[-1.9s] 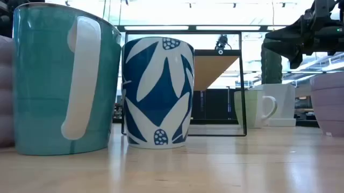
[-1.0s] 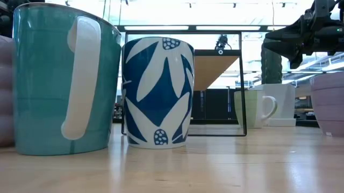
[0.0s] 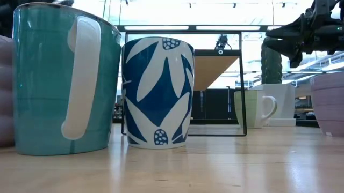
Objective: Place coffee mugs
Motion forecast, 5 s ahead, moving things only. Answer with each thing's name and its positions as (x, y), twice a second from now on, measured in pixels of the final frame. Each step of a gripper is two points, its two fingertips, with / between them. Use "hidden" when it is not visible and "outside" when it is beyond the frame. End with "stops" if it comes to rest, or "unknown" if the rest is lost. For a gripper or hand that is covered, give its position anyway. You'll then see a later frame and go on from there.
robot's left gripper: outside outside (85, 8)/(80, 1) (91, 27)/(88, 22) (91, 29)/(90, 25) stops
robot's right gripper: (264, 35)/(262, 44) (267, 24)/(263, 35) (252, 39)/(254, 46) (241, 62)/(244, 65) (238, 80)/(242, 82) (239, 94)/(243, 95) (245, 101)/(246, 101) (255, 98)/(253, 98) (264, 98)/(261, 99) (251, 84)/(251, 86) (245, 97)/(247, 97)

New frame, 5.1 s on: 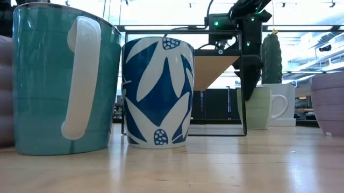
light green mug: (257, 108) (255, 107) (243, 80) (227, 58) (207, 54) hidden hidden hidden hidden hidden hidden
robot's right gripper: (247, 100)/(248, 100) (251, 100)/(251, 100) (243, 72)/(242, 72) (224, 49)/(224, 49) (202, 51)/(202, 51) (201, 61)/(201, 61) (199, 62)/(199, 63) (198, 62)/(198, 63) (195, 62)/(196, 62) (190, 57)/(192, 57) (189, 42)/(190, 43)

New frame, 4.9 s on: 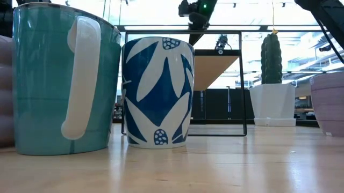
robot's left gripper: (91, 32)/(90, 28) (91, 21)/(88, 16) (97, 34)/(94, 27) (61, 12)/outside outside outside outside outside outside outside outside
robot's right gripper: (189, 45)/(190, 46) (186, 33)/(186, 35) (195, 30)/(195, 33) (205, 31)/(205, 33) (211, 37)/(210, 39) (212, 35)/(213, 35) (211, 31)/(211, 31) stops

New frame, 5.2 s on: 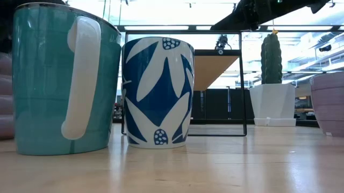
mauve ribbed mug: (3, 96) (8, 98) hidden hidden (131, 43) (145, 47) hidden hidden hidden hidden hidden
robot's left gripper: outside (13, 94)/(12, 94) (54, 67)/(53, 66) (102, 42)/(101, 41) (139, 43)/(139, 43) (155, 44)/(155, 43) (161, 61)/(161, 61) (161, 63)/(161, 63) (161, 63)/(161, 63) (165, 63)/(164, 62) (167, 64)/(166, 63)
robot's right gripper: (211, 30)/(211, 31) (213, 32)/(212, 34) (213, 35)/(213, 36) (210, 34)/(212, 35) (219, 39)/(221, 40) (221, 45)/(222, 46) stops

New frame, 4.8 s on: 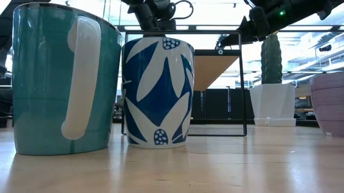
robot's left gripper: (167, 64)/(167, 64) (168, 63)/(167, 63) (168, 63)/(166, 64) (170, 62)/(167, 64) (171, 61)/(168, 63) (171, 61)/(168, 63) (169, 62)/(167, 63) (169, 43)/(166, 45) (167, 40)/(164, 36) (156, 46)/(155, 43) (146, 57)/(145, 55)
robot's right gripper: (221, 44)/(223, 45) (221, 44)/(222, 45) (221, 44)/(222, 45) (221, 44)/(222, 45) (221, 43)/(222, 45) (221, 44)/(223, 45) (221, 44)/(223, 45) (221, 44)/(223, 46) (222, 52)/(223, 51) (219, 50)/(223, 50) (213, 63)/(219, 62)

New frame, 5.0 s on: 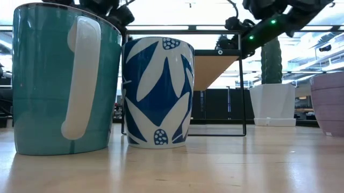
purple mug with white handle: (338, 105) (338, 105) (338, 105) (338, 105) (338, 105) (338, 105) (338, 105) (338, 105) (338, 105) (327, 105) (310, 105)
robot's left gripper: (146, 57)/(145, 55) (139, 62)/(138, 60) (134, 71)/(133, 70) (134, 70)/(134, 68) (134, 69)/(134, 68) (134, 69)/(134, 68) (134, 71)/(134, 67) (133, 70)/(132, 63) (133, 68)/(132, 61) (131, 73)/(130, 65) (131, 73)/(130, 65)
robot's right gripper: (213, 63)/(219, 62) (219, 67)/(224, 65) (222, 70)/(228, 69) (218, 68)/(224, 68) (214, 73)/(219, 73) (213, 71)/(218, 71) (215, 53)/(218, 55) (257, 49)/(260, 53) (298, 54)/(301, 60) (320, 75)/(323, 79) (325, 96)/(323, 97)

